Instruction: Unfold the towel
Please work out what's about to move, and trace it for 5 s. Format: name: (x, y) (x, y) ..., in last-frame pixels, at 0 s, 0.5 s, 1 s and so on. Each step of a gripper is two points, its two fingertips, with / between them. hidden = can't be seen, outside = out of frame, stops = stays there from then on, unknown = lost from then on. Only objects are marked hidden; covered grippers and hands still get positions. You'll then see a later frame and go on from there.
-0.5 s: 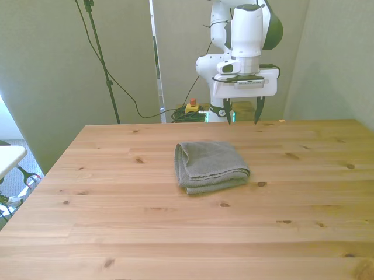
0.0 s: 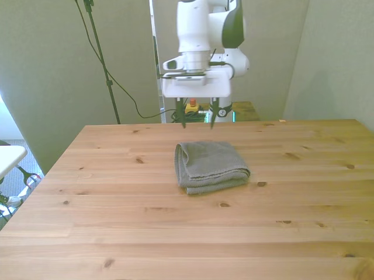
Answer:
gray towel: (210, 167) (210, 167) (210, 167) (211, 167) (211, 166) (214, 167) (218, 167) (227, 166) (244, 167) (256, 169) (268, 171)
gripper: (197, 124)/(222, 124) (164, 146)/(187, 146) (177, 152)/(199, 148) (180, 154)/(203, 148) (184, 154)/(200, 149) (192, 153)/(201, 149) (220, 145)/(220, 145) (253, 141)/(253, 141) (283, 148)/(283, 148) (308, 149)/(308, 149) (304, 146)/(304, 146)

